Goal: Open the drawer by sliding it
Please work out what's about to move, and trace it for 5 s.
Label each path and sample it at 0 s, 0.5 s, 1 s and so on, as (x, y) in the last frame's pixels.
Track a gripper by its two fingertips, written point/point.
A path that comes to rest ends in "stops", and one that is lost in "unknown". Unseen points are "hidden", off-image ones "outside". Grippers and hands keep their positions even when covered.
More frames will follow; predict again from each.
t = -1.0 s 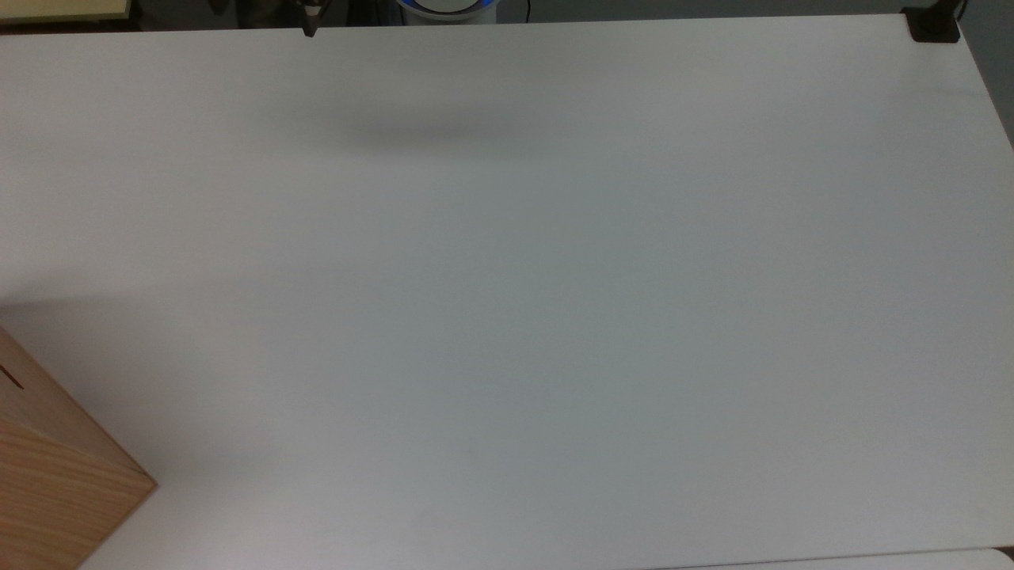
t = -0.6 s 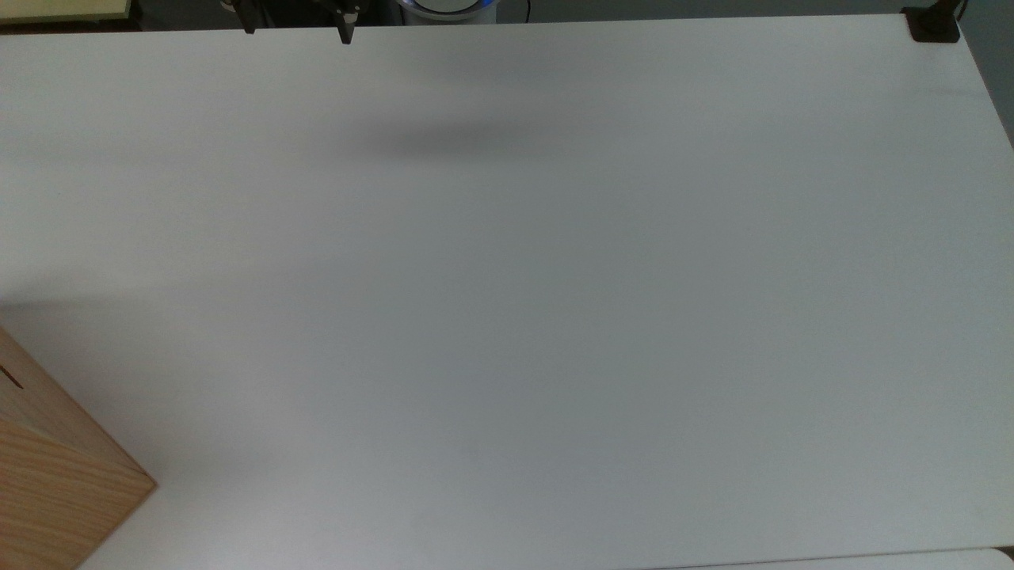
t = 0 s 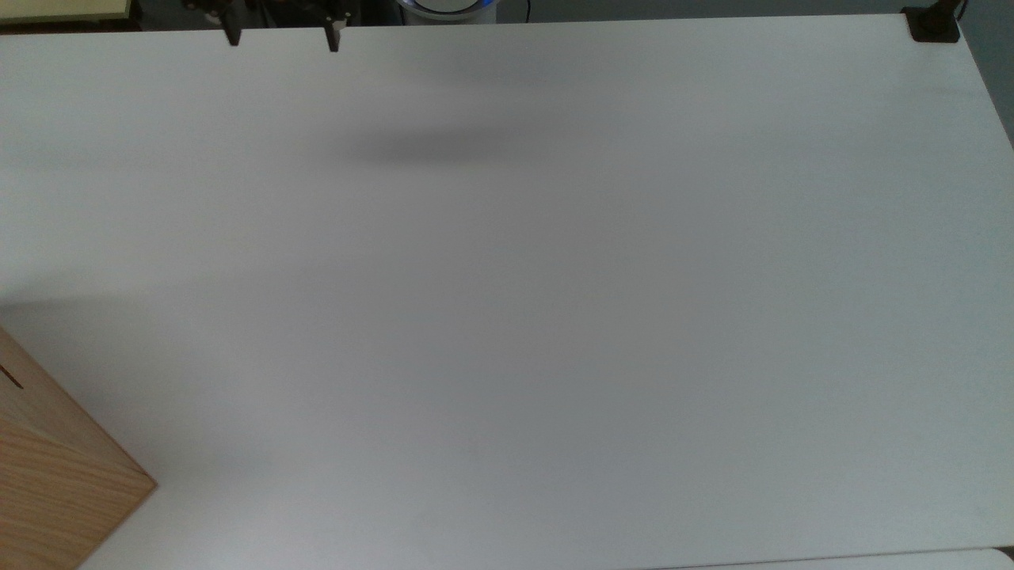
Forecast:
wooden drawer with black handle: (13, 405) (13, 405) (13, 405) (13, 405) (13, 405) (20, 403) (44, 327) (77, 253) (95, 228) stops
gripper: (240, 45)/(329, 49) (127, 156)/(228, 150) (14, 245)/(114, 244) outside/(13, 258) outside outside (31, 222)/(49, 221) (151, 135)/(165, 133) (148, 61)/(195, 58) (257, 4)/outside (375, 13)/(462, 16)

